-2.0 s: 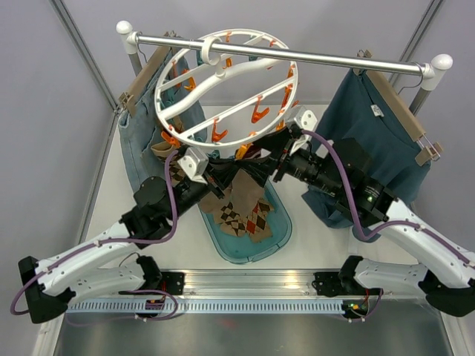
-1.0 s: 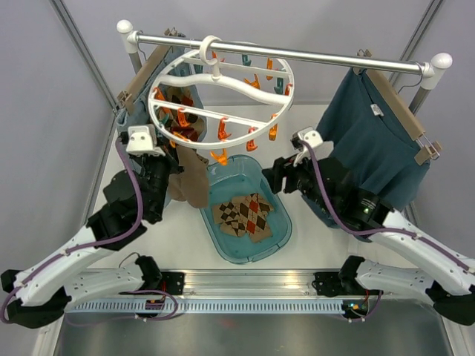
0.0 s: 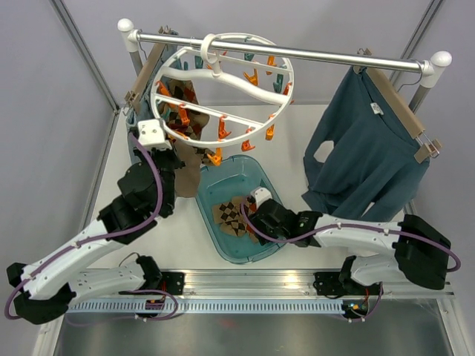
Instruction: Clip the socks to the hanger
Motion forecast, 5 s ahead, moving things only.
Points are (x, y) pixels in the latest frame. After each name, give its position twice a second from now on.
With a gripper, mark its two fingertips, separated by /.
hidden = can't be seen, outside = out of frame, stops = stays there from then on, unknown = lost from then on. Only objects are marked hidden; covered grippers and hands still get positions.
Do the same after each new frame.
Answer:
brown sock with maroon striped cuff: (186, 165) (184, 165) (187, 168) (190, 168) (196, 174) (211, 185) (221, 185) stops
red and tan argyle sock: (253, 217) (252, 218) (252, 218) (250, 217) (247, 214) (244, 209) (245, 205) (245, 207) (246, 218) (243, 216) (240, 212)
robot's left gripper: (167, 133)/(167, 133) (169, 134)/(169, 134) (175, 136)/(177, 136) (178, 136)/(180, 136) (183, 139)/(186, 139) (188, 156)/(192, 157) (213, 184)/(216, 192) (230, 188)/(233, 198) (238, 194)/(240, 204) (243, 196)/(245, 207) (247, 197)/(247, 197)
robot's right gripper: (256, 235)/(267, 226) (257, 239)/(262, 235) (258, 238)/(263, 234) (255, 238)/(264, 233) (260, 231)/(260, 231) (254, 206)/(254, 206) (258, 189)/(258, 189) (257, 194)/(258, 194) (256, 205)/(256, 205) (252, 208)/(252, 208) (262, 189)/(274, 179)

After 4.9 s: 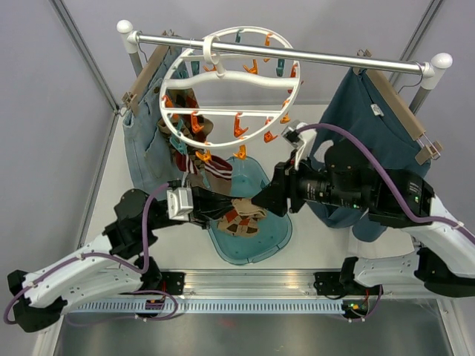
red and tan argyle sock: (242, 216) (234, 197) (228, 188) (226, 187) (226, 188) (226, 190) (225, 189) (224, 189) (228, 190) (230, 190) (207, 183)
robot's left gripper: (246, 200)/(246, 200) (239, 174)/(239, 174) (229, 167)/(229, 167) (227, 166)/(227, 166) (228, 169)/(228, 169) (228, 168)/(228, 168) (227, 168)/(227, 168) (225, 169)/(225, 169) (231, 171)/(231, 171) (225, 169)/(225, 169) (209, 158)/(209, 158)
robot's right gripper: (253, 199)/(263, 190) (287, 162)/(302, 150) (262, 163)/(275, 150) (241, 168)/(252, 153) (234, 163)/(247, 146) (229, 154)/(240, 141) (232, 148)/(236, 143) (232, 148)/(236, 143) (231, 148)/(235, 144) (226, 162)/(243, 143) (256, 177)/(280, 164)

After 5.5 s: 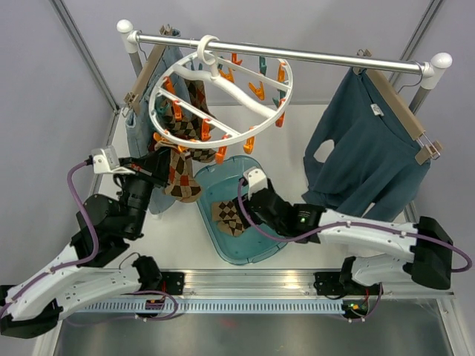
brown sock with maroon striped cuff: hidden hidden hidden hidden hidden hidden hidden (177, 168) (194, 174) stops
red and tan argyle sock: (180, 174) (180, 175) (180, 176) (181, 176) (182, 177) (182, 177) (188, 178) (195, 183) (229, 187) (215, 183) (216, 185)
dark brown and tan argyle sock: (237, 218) (237, 218) (237, 218) (237, 218) (237, 218) (238, 218) (244, 216) (256, 210) (247, 230) (242, 238) (243, 239)
robot's left gripper: (169, 145)/(169, 145) (166, 145)/(166, 145) (166, 145)/(166, 145) (168, 145)/(168, 145) (170, 146)/(170, 146) (170, 146)/(170, 146) (179, 147)/(179, 147) (191, 156)/(193, 157) (210, 185)/(214, 194) (235, 213)/(235, 225) (230, 216)/(228, 229)
robot's right gripper: (239, 211)/(258, 199) (226, 216)/(240, 205) (220, 215)/(230, 206) (226, 207)/(227, 207) (217, 212)/(226, 204) (223, 206)/(223, 206) (234, 187)/(234, 187) (250, 196)/(250, 195) (250, 210)/(250, 210) (244, 222)/(244, 222) (244, 223)/(244, 223)

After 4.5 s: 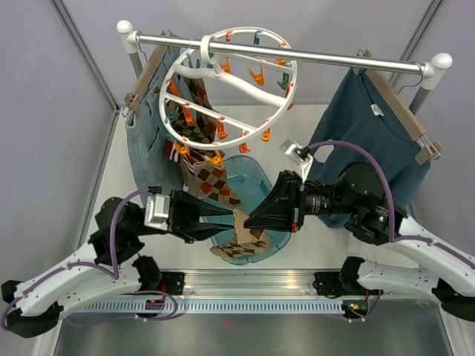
red and tan argyle sock: (215, 183) (216, 185) (218, 185) (217, 185) (217, 184) (215, 183) (213, 182) (213, 182) (212, 181) (210, 181) (206, 180)
dark brown and tan argyle sock: (242, 238) (243, 239) (242, 242) (241, 243) (240, 237) (240, 214) (238, 195) (230, 193) (227, 190) stops
robot's left gripper: (235, 212)/(235, 224) (230, 216)/(229, 229) (239, 213)/(238, 225) (242, 215)/(241, 227) (241, 223)/(241, 223) (248, 188)/(248, 188) (239, 171)/(239, 171) (226, 166)/(226, 166) (224, 165)/(224, 165) stops
robot's right gripper: (244, 221)/(244, 221) (244, 223)/(244, 223) (243, 224)/(243, 224) (241, 226)/(241, 226) (242, 225)/(242, 224) (277, 176)/(286, 165) (261, 162)/(279, 146) (256, 156)/(275, 135) (247, 149)/(265, 127) (249, 143)/(263, 126) (249, 139)/(255, 130)

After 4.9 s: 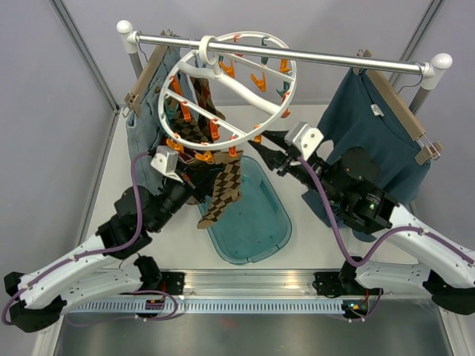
white round clip hanger: (227, 91) (224, 91) (223, 95) (222, 97) (222, 98) (222, 99) (222, 99) (222, 99) (225, 95) (226, 92) (226, 91)
brown sock with maroon striped cuff: (189, 174) (180, 168) hidden hidden hidden hidden hidden hidden hidden (184, 170) (185, 171)
red and tan argyle sock: (208, 180) (198, 180) (197, 183) (202, 190) (203, 190) (203, 190) (204, 190) (204, 190) (205, 186) stops
dark brown and tan argyle sock: (224, 188) (224, 198) (236, 210) (239, 197) (239, 199) (240, 196) (241, 195) (242, 195) (243, 191) (250, 181) (255, 178)
robot's left gripper: (221, 164)/(221, 164) (226, 182)/(226, 182) (236, 188)/(236, 188) (240, 180)/(240, 180) (239, 175)/(239, 175) (240, 172)/(240, 172) (241, 169)/(241, 169) (241, 168)/(241, 168) (241, 168)/(241, 168) (225, 164)/(237, 181) (197, 182)/(210, 208)
robot's right gripper: (250, 138)/(256, 130) (239, 144)/(244, 136) (235, 151)/(239, 143) (233, 154)/(238, 146) (233, 155)/(237, 147) (233, 156)/(237, 148) (233, 157)/(237, 149) (233, 157)/(237, 149) (231, 167)/(240, 146) (255, 169)/(274, 142) (269, 182)/(292, 171)

